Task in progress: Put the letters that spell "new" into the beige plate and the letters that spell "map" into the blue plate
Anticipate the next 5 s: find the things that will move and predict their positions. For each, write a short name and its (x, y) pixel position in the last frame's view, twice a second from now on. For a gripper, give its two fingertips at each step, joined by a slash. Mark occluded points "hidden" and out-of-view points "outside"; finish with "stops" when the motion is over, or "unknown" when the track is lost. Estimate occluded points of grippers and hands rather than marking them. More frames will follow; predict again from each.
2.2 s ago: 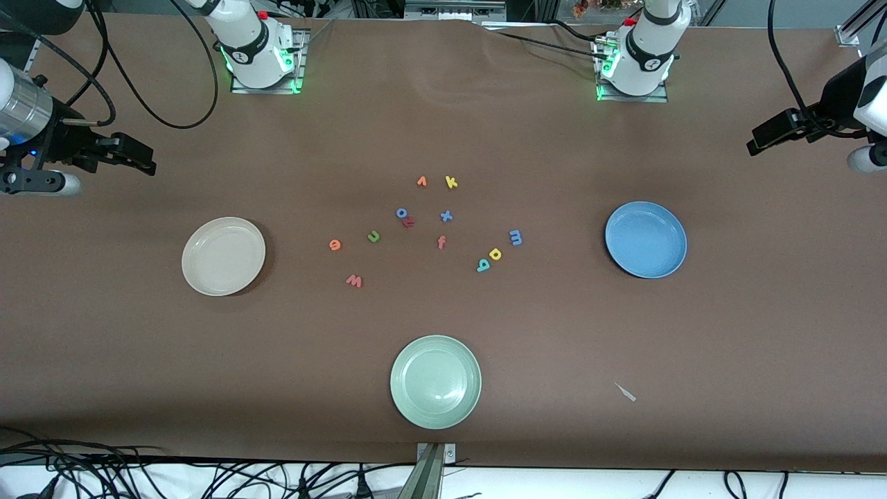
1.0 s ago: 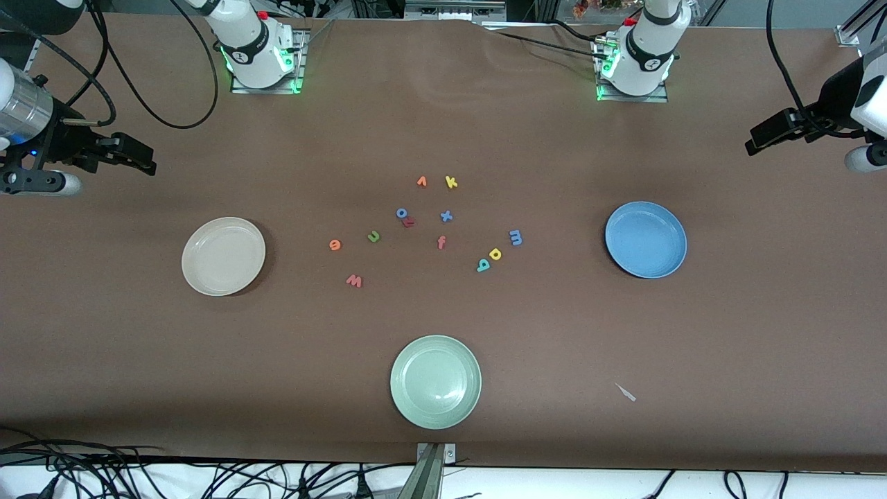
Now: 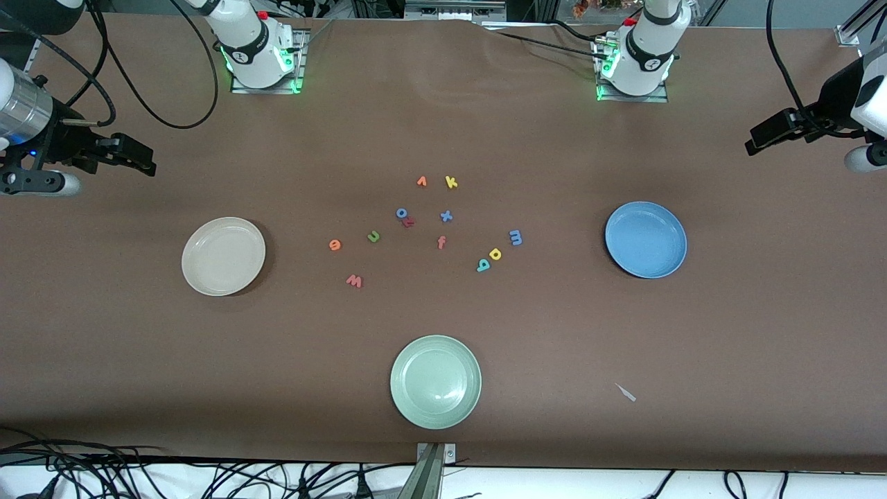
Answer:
robot's left gripper: (749, 148)/(802, 137) (749, 148)/(802, 137) (750, 149)/(803, 137) (749, 148)/(804, 139) (750, 147)/(805, 141) (748, 147)/(803, 141) (712, 157)/(766, 156) (626, 197)/(673, 202) (573, 223)/(612, 230) (525, 226)/(561, 236) (500, 221)/(533, 229)
robot's right gripper: (99, 169)/(151, 171) (100, 169)/(152, 172) (103, 170)/(155, 172) (126, 178)/(178, 177) (168, 189)/(218, 184) (228, 217)/(273, 209) (262, 237)/(302, 231) (296, 239)/(333, 237) (312, 246)/(346, 247) (319, 246)/(348, 248) (329, 247)/(345, 248)

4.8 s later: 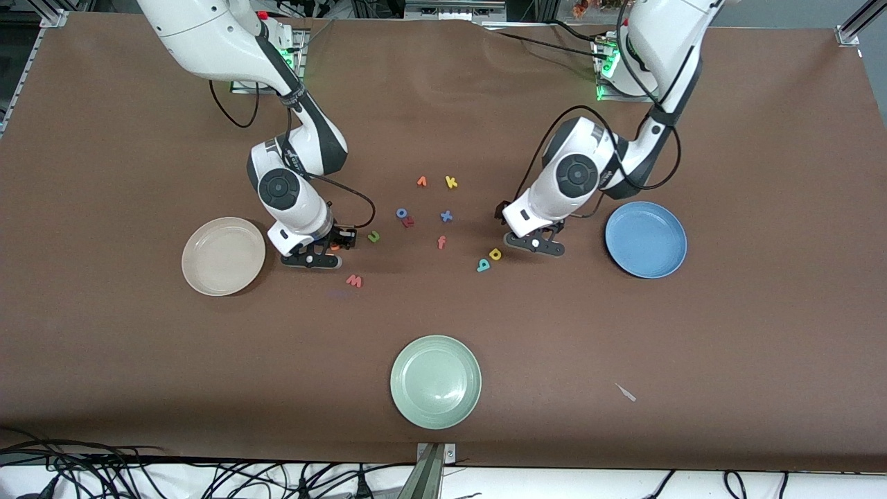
orange letter e: (334, 245) (334, 245) hidden hidden hidden hidden hidden hidden hidden (236, 254) (236, 254)
robot's left gripper: (503, 220)/(537, 228) (506, 230)/(533, 236) (504, 234)/(527, 239) (507, 238)/(524, 241) (511, 240)/(522, 242) (569, 258)/(581, 260) (627, 245)/(639, 248) (597, 238)/(627, 250) (519, 237)/(548, 252) (487, 238)/(512, 255) (486, 240)/(510, 257)
robot's right gripper: (327, 246)/(347, 247) (331, 248)/(343, 249) (332, 248)/(343, 249) (331, 249)/(342, 250) (304, 251)/(315, 251) (252, 251)/(264, 250) (222, 252)/(241, 251) (241, 256)/(278, 258) (282, 250)/(318, 258) (322, 238)/(356, 250) (348, 228)/(379, 243)

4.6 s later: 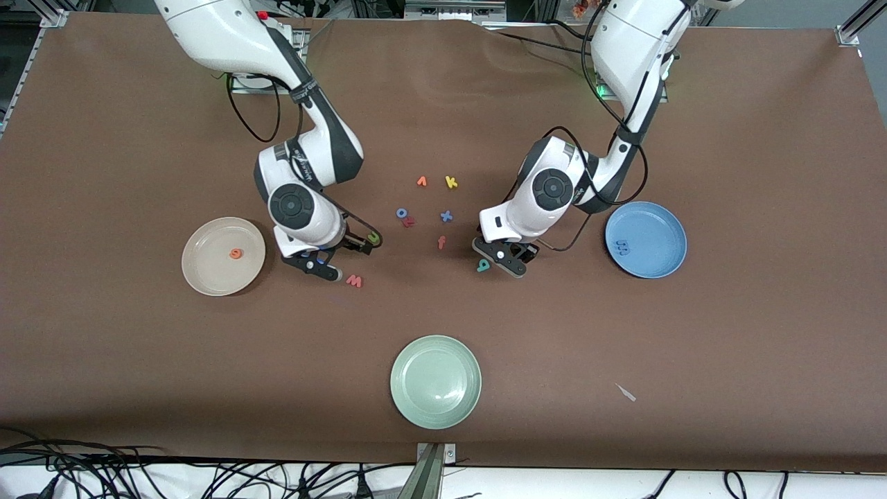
robot's left gripper: (485, 239)/(510, 256) (486, 241)/(509, 258) (487, 247)/(505, 259) (493, 253)/(501, 259) (569, 273)/(579, 278) (639, 240)/(651, 246) (606, 232)/(631, 247) (519, 245)/(547, 258) (478, 249)/(504, 261) (471, 252)/(496, 264) (476, 259)/(495, 269)
robot's right gripper: (328, 236)/(361, 249) (351, 228)/(381, 243) (355, 227)/(383, 241) (360, 230)/(382, 241) (363, 231)/(382, 240) (368, 233)/(378, 238) (369, 234)/(377, 238) (368, 236)/(377, 240) (330, 239)/(340, 242) (265, 239)/(276, 240) (224, 239)/(236, 239)

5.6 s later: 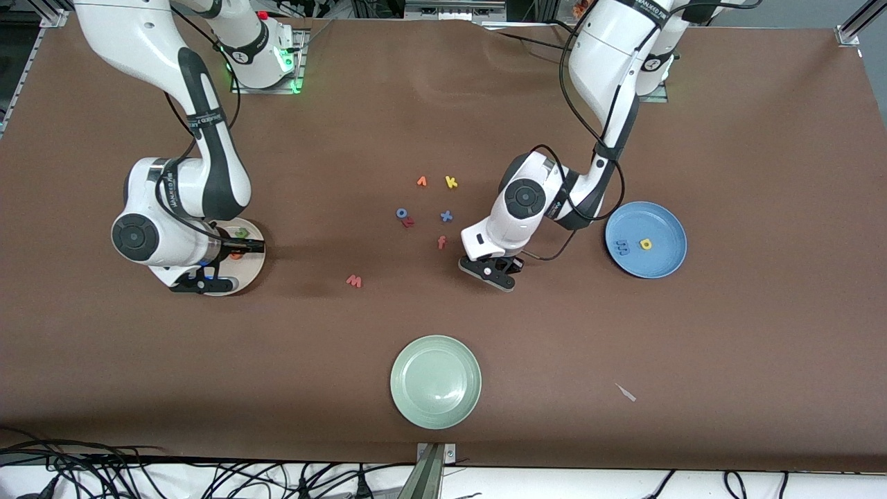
robot's left gripper: (481, 264)/(492, 269) (487, 270)/(497, 275) (570, 278)/(582, 282) (632, 236)/(643, 238) (635, 224)/(653, 227) (639, 220)/(675, 226) (684, 192)/(727, 200) (748, 134)/(805, 142) (749, 128)/(807, 122) (750, 142)/(808, 136) (754, 144)/(812, 139)
robot's right gripper: (221, 248)/(258, 248) (266, 252)/(303, 257) (303, 261)/(338, 268) (325, 264)/(359, 273) (336, 266)/(369, 275) (342, 269)/(365, 275) (343, 274)/(364, 279) (344, 276)/(364, 281) (344, 280)/(364, 285) stops

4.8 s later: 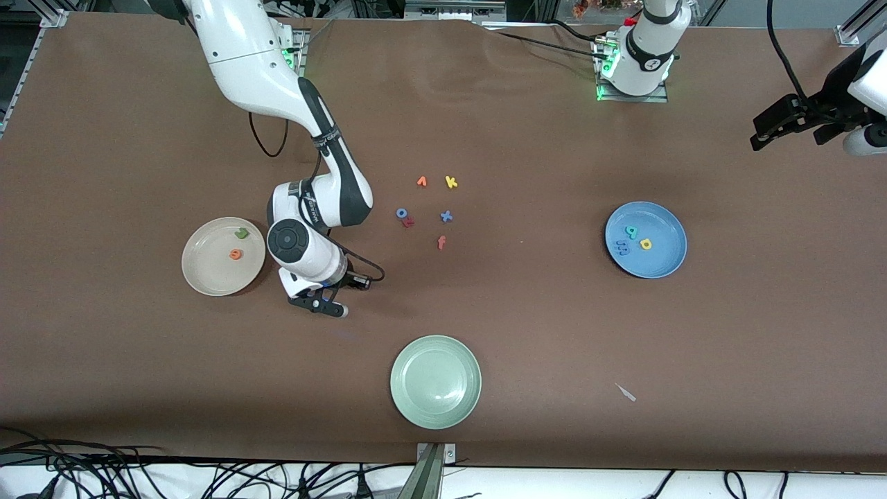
robot's right gripper: (347, 283)/(361, 287) (340, 281)/(354, 284) (289, 272)/(304, 273) (242, 255)/(257, 254) (219, 254)/(252, 251) (230, 239)/(269, 237) (217, 233)/(261, 228) (181, 215)/(229, 208) (115, 183)/(167, 176) (79, 168)/(132, 165) (90, 173)/(142, 169)

